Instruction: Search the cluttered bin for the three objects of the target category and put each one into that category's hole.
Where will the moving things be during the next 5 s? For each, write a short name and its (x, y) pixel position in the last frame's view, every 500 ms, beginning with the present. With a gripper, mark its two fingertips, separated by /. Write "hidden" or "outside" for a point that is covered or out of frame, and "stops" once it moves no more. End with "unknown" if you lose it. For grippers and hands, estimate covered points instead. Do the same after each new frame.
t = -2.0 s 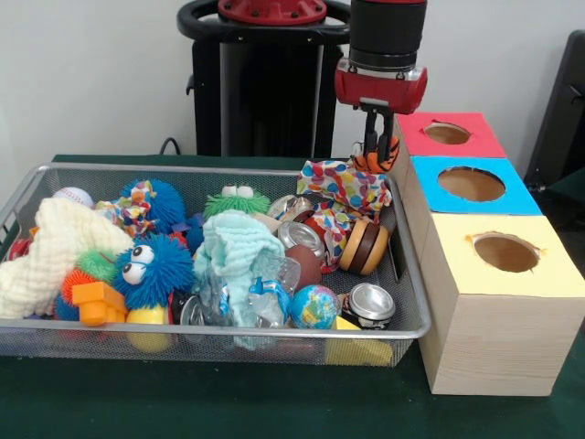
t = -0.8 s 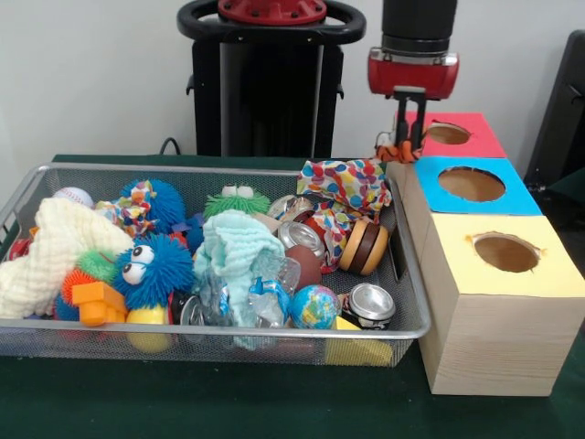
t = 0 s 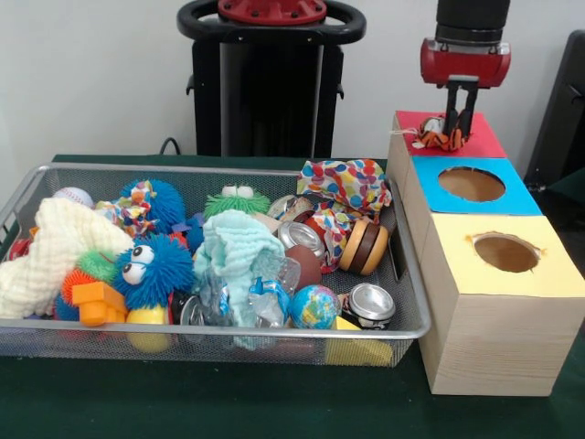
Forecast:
orange striped plush tiger: (442, 134) (457, 131) (464, 128) (458, 128) (457, 128) stops
gripper: (459, 131)/(459, 131) (471, 127)/(471, 127) (470, 125)/(470, 125) (462, 126)/(462, 126) (461, 125)/(461, 125) (456, 123)/(456, 123) (473, 124)/(443, 121) (476, 126)/(446, 123) (485, 118)/(455, 115) (499, 91)/(469, 89) (477, 88)/(468, 87)

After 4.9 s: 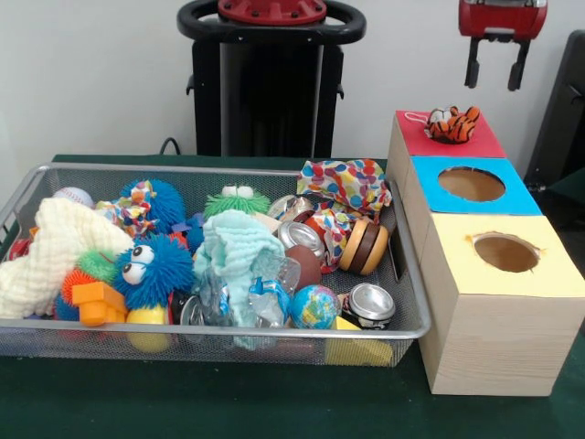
gripper: (499, 89)/(468, 87) (468, 88)/(468, 88) (459, 84)/(459, 84) (448, 95)/(448, 95) (436, 113)/(436, 113) (433, 121)/(433, 121) (432, 125)/(432, 125) (428, 140)/(428, 140) (433, 143)/(433, 143) (433, 139)/(433, 139) (434, 127)/(434, 127)

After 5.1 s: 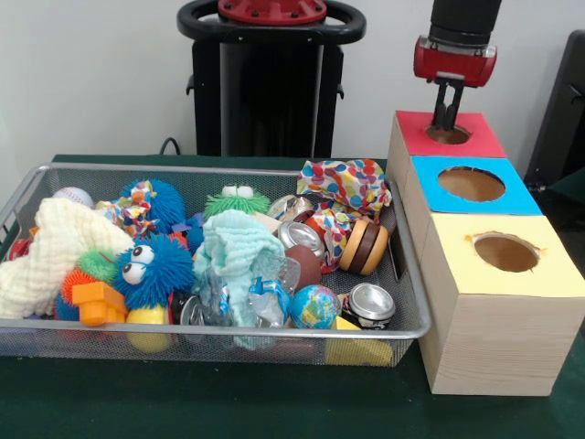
crumpled polka-dot paper: (343, 199) (343, 199) (343, 199) (343, 199) (343, 199) (341, 200) (337, 197) (339, 196) (342, 201) (336, 203) (327, 203)
gripper: (441, 124)/(441, 124) (446, 124)/(446, 124) (442, 124)/(442, 124) (421, 129)/(421, 129) (389, 138)/(389, 138) (330, 164)/(330, 164) (335, 183)/(313, 177) (344, 183)/(318, 177) (347, 198)/(320, 192) (338, 201)/(312, 195) (309, 199)/(282, 192)

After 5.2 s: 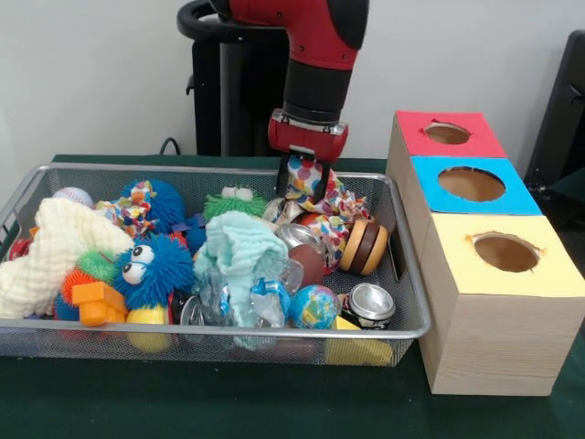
crumpled polka-dot paper: (324, 203) (324, 206) (323, 206) (332, 210) (343, 216) (333, 218) (321, 223) (314, 227) stops
green spiky toy with eyes: (236, 207) (236, 209) (236, 209) (237, 209) (238, 209) (236, 208) (231, 207) (225, 205) stops
crushed silver can: (282, 213) (282, 219) (281, 222) (283, 221) (287, 219) (280, 217) (268, 215) (257, 215) (255, 215) stops
brown toy football: (303, 268) (309, 269) (312, 270) (319, 271) (327, 273) (328, 274) (332, 276) (337, 279) stops
gripper: (309, 198)/(283, 192) (310, 208)/(283, 202) (311, 208)/(283, 206) (328, 205)/(301, 202) (352, 211)/(326, 207) (340, 221)/(314, 216) (318, 231)/(292, 225) (306, 240)/(279, 236) stops

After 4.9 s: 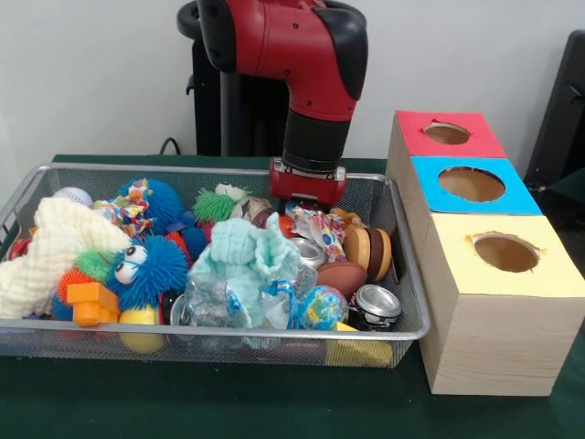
crumpled polka-dot paper: (317, 228) (316, 229) (313, 230) (314, 225) (317, 207) stops
crushed silver can: (254, 214) (242, 208) (238, 209) (247, 211) (261, 220) stops
gripper: (306, 241)/(279, 238) (298, 250)/(270, 246) (290, 252)/(261, 248) (303, 238)/(276, 235) (336, 198)/(309, 196) (354, 188)/(326, 186) (363, 186)/(335, 185) (379, 191)/(351, 190) (376, 200)/(347, 197) (366, 211)/(338, 207) (358, 218)/(331, 213)

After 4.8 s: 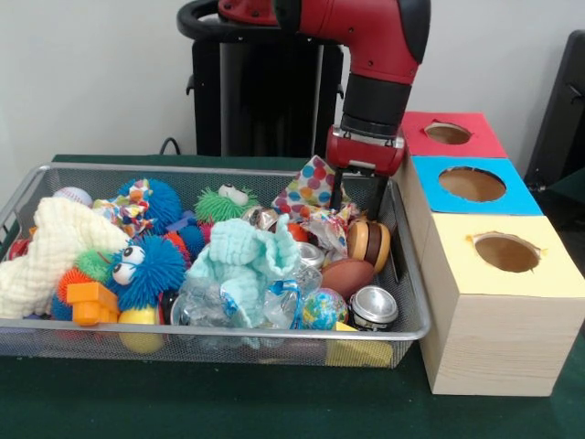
crumpled polka-dot paper: (315, 204) (315, 205) (314, 208) (314, 209) (321, 212) (322, 212) (321, 210) (317, 207) (308, 206) (297, 205) (279, 202)
gripper: (360, 215)/(333, 210) (358, 222)/(331, 218) (359, 226)/(332, 223) (360, 226)/(333, 224) (354, 225)/(352, 225) (353, 224)/(352, 224) (353, 220)/(352, 219) (342, 211)/(342, 211) (333, 211)/(333, 211) (314, 211)/(314, 211) (285, 210)/(285, 210)

